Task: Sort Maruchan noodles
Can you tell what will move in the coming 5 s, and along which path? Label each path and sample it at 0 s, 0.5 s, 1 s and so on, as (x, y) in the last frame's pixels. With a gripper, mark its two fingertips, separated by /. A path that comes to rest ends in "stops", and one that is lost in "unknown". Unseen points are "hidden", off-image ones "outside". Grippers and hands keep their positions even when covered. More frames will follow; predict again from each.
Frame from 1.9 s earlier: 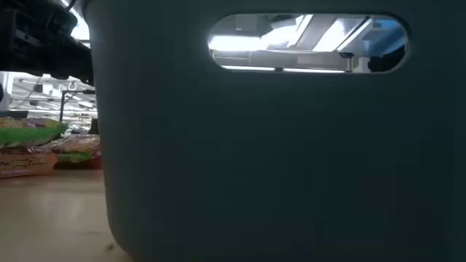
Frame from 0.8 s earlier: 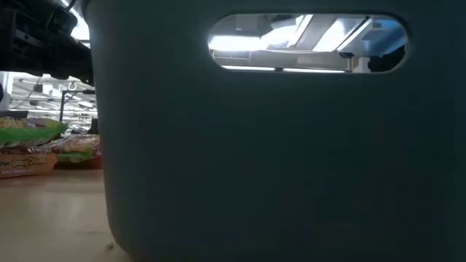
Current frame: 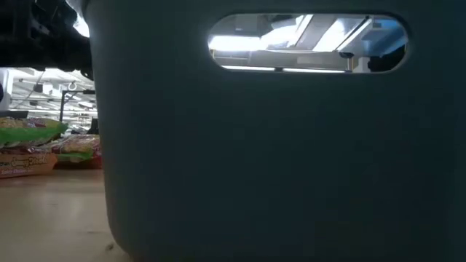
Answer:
left gripper: (160, 95)/(175, 87) (167, 91)/(182, 84) (167, 94)/(182, 86) (167, 97)/(182, 90) (167, 98)/(182, 91) (167, 98)/(182, 91) (167, 98)/(182, 91) (170, 98)/(185, 91) (194, 95)/(209, 88) (220, 109)/(237, 105) (245, 127)/(265, 126)
right gripper: (369, 64)/(379, 68) (363, 39)/(374, 45) (346, 57)/(355, 63) (333, 95)/(352, 99) (328, 135)/(350, 138) (328, 148)/(347, 151) (322, 132)/(333, 135) (309, 116)/(318, 119) (326, 127)/(336, 131) (334, 138)/(343, 141) (337, 146)/(347, 150)

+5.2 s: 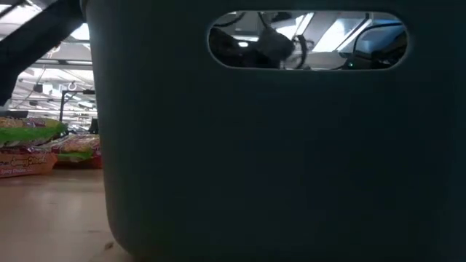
left gripper: (255, 135)/(277, 135) (263, 149)/(284, 149) (267, 152)/(280, 152) (269, 149)/(278, 149) (269, 140)/(278, 140) (263, 112)/(272, 112) (204, 100)/(214, 97) (149, 107)/(159, 103) (138, 109)/(149, 106) stops
right gripper: (339, 149)/(348, 153) (338, 150)/(348, 153) (336, 154)/(351, 158) (335, 156)/(351, 160) (335, 156)/(345, 160) (329, 136)/(338, 139) (301, 99)/(311, 103) (260, 106)/(269, 109) (240, 131)/(250, 135) (237, 140)/(248, 144) (237, 149)/(255, 153)

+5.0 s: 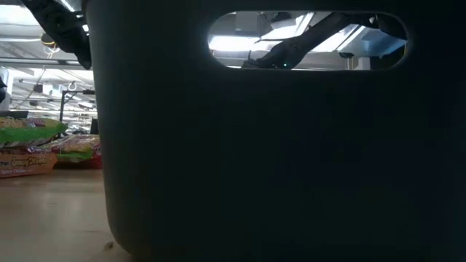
green Maruchan noodle packet: (79, 148) (79, 148) (79, 148) (79, 148) (86, 146) (91, 145) (91, 145) (93, 146) (99, 147) (103, 147) hidden
left gripper: (138, 109)/(149, 106) (130, 119)/(144, 116) (121, 129)/(140, 127) (113, 138)/(135, 138) (111, 144)/(133, 144) (109, 149)/(131, 149) (109, 149)/(130, 149) (111, 149)/(125, 149) (116, 149)/(125, 149) (129, 143)/(138, 143) (149, 129)/(159, 129)
right gripper: (237, 149)/(255, 153) (257, 133)/(277, 137) (278, 118)/(299, 121) (299, 102)/(320, 106) (301, 104)/(322, 108) (302, 105)/(324, 109) (301, 109)/(323, 112) (299, 116)/(320, 120) (299, 116)/(320, 120) (294, 111)/(316, 114) (278, 100)/(299, 105)

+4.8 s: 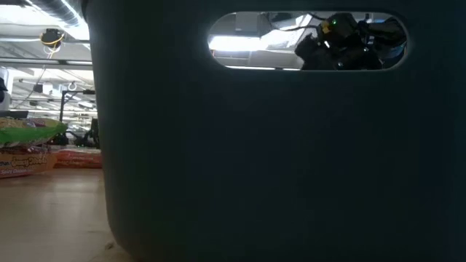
left gripper: (142, 135)/(151, 135) (160, 122)/(170, 122) (178, 109)/(188, 109) (195, 97)/(205, 97) (205, 90)/(215, 90) (216, 84)/(225, 84) (222, 81)/(232, 81) (221, 92)/(230, 92) (218, 116)/(228, 116) (218, 142)/(228, 142) (222, 156)/(232, 156)
right gripper: (288, 102)/(309, 106) (264, 98)/(283, 104) (241, 94)/(257, 103) (223, 90)/(238, 101) (230, 86)/(243, 96) (236, 82)/(248, 90) (240, 81)/(253, 89) (252, 88)/(268, 97) (277, 108)/(296, 114) (288, 124)/(309, 127) (288, 120)/(309, 124)

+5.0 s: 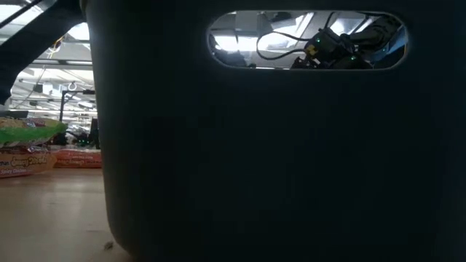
left gripper: (222, 156)/(232, 156) (215, 149)/(237, 149) (208, 129)/(230, 129) (192, 112)/(214, 112) (174, 112)/(196, 112) stops
right gripper: (288, 120)/(309, 124) (288, 118)/(309, 122) (288, 118)/(309, 122) (285, 122)/(307, 125) (269, 135)/(291, 139) (260, 147)/(282, 151) (258, 149)/(280, 153) (266, 152)/(284, 155) (275, 155)/(287, 157) (279, 156)/(288, 159) (277, 151)/(286, 153)

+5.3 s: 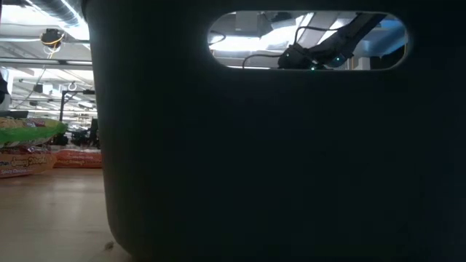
left gripper: (171, 113)/(193, 113) (173, 114)/(195, 114) (174, 115)/(196, 115) (175, 115)/(197, 115) (175, 115)/(197, 115) (175, 113)/(197, 113) (175, 113)/(197, 113) (175, 116)/(197, 116) (175, 116)/(197, 116) (171, 109)/(193, 109) (160, 98)/(182, 98)
right gripper: (277, 142)/(286, 146) (272, 135)/(281, 139) (267, 129)/(276, 132) (258, 140)/(268, 143) (255, 143)/(271, 147) (258, 136)/(280, 139) (277, 142)/(299, 146) (280, 156)/(299, 159) (284, 153)/(295, 156) (269, 116)/(280, 120) (266, 87)/(277, 91)

